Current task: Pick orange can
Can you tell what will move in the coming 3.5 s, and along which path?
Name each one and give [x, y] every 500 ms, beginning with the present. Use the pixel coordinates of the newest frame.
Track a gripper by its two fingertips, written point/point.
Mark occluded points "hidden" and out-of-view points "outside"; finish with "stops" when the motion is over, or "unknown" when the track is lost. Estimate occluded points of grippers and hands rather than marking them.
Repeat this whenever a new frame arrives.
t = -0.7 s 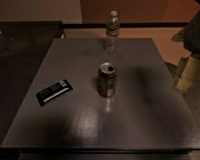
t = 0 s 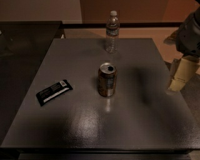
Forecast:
orange can: [107, 80] [107, 80] [107, 80] [107, 80] [107, 80] [107, 80] [107, 77] [106, 74]
robot gripper: [171, 92]/[165, 42] [154, 94]/[150, 46] [138, 96]/[135, 49] [124, 96]/[121, 52] [116, 94]/[113, 54] [107, 87]/[106, 64] [103, 81]/[102, 64] [102, 76]/[102, 60]

